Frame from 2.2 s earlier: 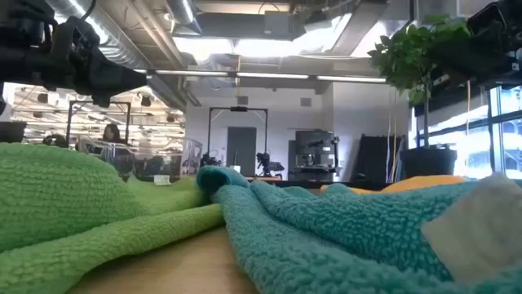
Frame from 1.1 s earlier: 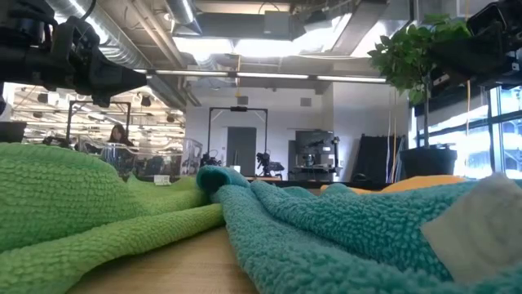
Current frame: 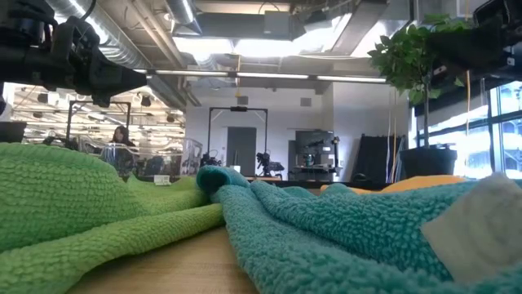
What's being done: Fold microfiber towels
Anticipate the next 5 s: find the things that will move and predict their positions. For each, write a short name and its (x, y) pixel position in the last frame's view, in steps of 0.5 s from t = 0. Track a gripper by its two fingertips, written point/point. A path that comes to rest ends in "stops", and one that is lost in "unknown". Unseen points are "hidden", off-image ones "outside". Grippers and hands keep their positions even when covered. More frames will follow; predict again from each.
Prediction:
robot's left gripper: (146, 82)/(146, 80) (146, 82)/(146, 80) (146, 82)/(146, 79) (146, 47)/(145, 45) (171, 42)/(171, 39) (207, 76)/(206, 73) (216, 100)/(214, 99) (203, 95)/(202, 94) (178, 69)/(178, 67) (181, 31)/(185, 30) (184, 28)/(187, 26)
robot's right gripper: (431, 28)/(427, 30) (428, 21)/(424, 25) (438, 50)/(434, 54) (401, 67)/(397, 73) (358, 89)/(356, 93) (362, 96)/(355, 101) (363, 121)/(355, 125) (345, 133)/(335, 137) (242, 142)/(238, 146) (170, 152)/(171, 154) (163, 162)/(166, 165)

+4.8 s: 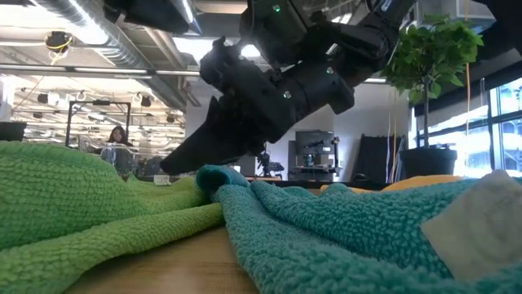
robot's left gripper: (185, 32)/(188, 30) (186, 23)/(189, 20) (186, 33)/(189, 29) (195, 81)/(197, 79) (189, 93)/(190, 91) (178, 160)/(178, 160) (196, 83)/(196, 83) (249, 96)/(249, 96) (337, 110)/(343, 110) (257, 124)/(250, 124) (227, 123)/(205, 128)
robot's right gripper: (163, 162)/(167, 165) (162, 163)/(166, 167) (188, 127)/(188, 135) (267, 114)/(261, 115) (311, 101)/(301, 106) (331, 64)/(322, 75) (234, 98)/(232, 104) (325, 131)/(319, 130) (397, 69)/(392, 69) (410, 82)/(404, 81) (420, 109)/(411, 107)

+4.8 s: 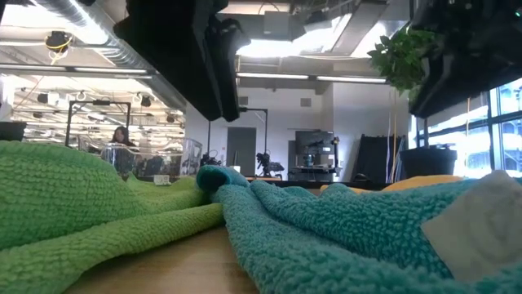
teal microfiber towel: (235, 181) (234, 178) (233, 175) (231, 167) (229, 140) (227, 113) (227, 106) stops
robot's left gripper: (234, 117)/(217, 117) (221, 144)/(194, 158) (231, 159)/(211, 177) (233, 162)/(232, 163) (235, 67)/(235, 67) outside outside outside outside stops
robot's right gripper: (423, 111)/(415, 108) (417, 108)/(408, 105) (413, 106)/(405, 103) (413, 106)/(405, 103) (372, 49)/(366, 53) (327, 24)/(319, 27) outside/(290, 8) (281, 85)/(276, 91) (271, 117)/(268, 117) (266, 114)/(265, 115) (257, 133)/(256, 133)

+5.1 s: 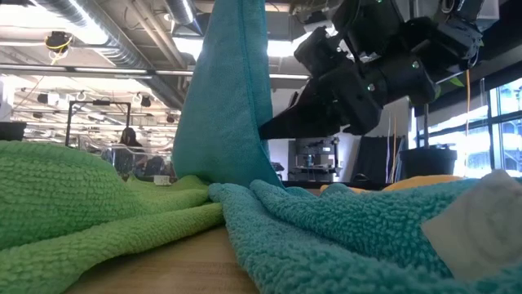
teal microfiber towel: (228, 103) (236, 98) (243, 95) (243, 98) (242, 102) (239, 102) (241, 91) (250, 82) (259, 93) (256, 89) (252, 88)
robot's left gripper: outside outside outside outside (203, 10)/(203, 10) (171, 20)/(171, 20) outside outside outside outside (178, 10)/(178, 10)
robot's right gripper: (256, 130)/(255, 130) (274, 93)/(274, 93) (307, 33)/(307, 33) (324, 27)/(324, 27) (322, 35)/(322, 35) (329, 47)/(329, 47) (325, 4)/(325, 4) outside (316, 6)/(316, 6) stops

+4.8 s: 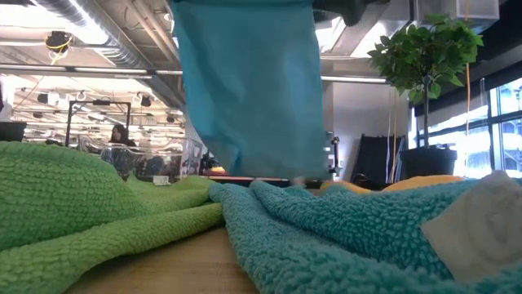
teal microfiber towel: (254, 86) (248, 90) (243, 94) (237, 99) (254, 92) (269, 98) (268, 124) (259, 145) (258, 155) (257, 166) (259, 174)
robot's left gripper: (179, 2)/(179, 2) (176, 15)/(176, 15) (171, 10)/(171, 10) (164, 19)/(164, 19) outside (130, 14)/(130, 14) (150, 63)/(150, 63) (156, 126)/(156, 126) (166, 131)/(166, 131) (162, 151)/(162, 151) (172, 146)/(176, 152)
robot's right gripper: (311, 2)/(311, 2) (314, 3)/(314, 3) (311, 8)/(311, 8) (312, 22)/(312, 22) outside (466, 11)/(465, 11) (386, 102)/(385, 102) (350, 122)/(350, 122) (338, 158)/(338, 158) (331, 158)/(331, 158) (332, 161)/(331, 159)

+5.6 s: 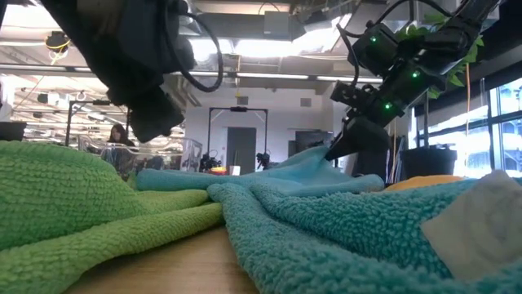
teal microfiber towel: (268, 178) (268, 179) (268, 180) (268, 180) (268, 180) (268, 180) (263, 180) (259, 181) (255, 181) (250, 181) (250, 180)
robot's left gripper: (165, 127)/(169, 133) (188, 114)/(190, 118) (216, 139)/(216, 138) (203, 171)/(202, 169) (191, 185)/(189, 184) (188, 189)/(186, 188) (185, 193)/(183, 191) (181, 192)/(181, 192) (175, 188)/(175, 188) (170, 188)/(170, 188) (185, 167)/(185, 167)
robot's right gripper: (327, 155)/(327, 152) (327, 158)/(326, 157) (323, 154)/(321, 153) (324, 155)/(322, 153) (324, 155)/(322, 154) (324, 156)/(323, 154) (325, 156)/(323, 154) (324, 156)/(323, 155) (321, 172)/(321, 172) (316, 166)/(316, 166) (311, 160)/(311, 160)

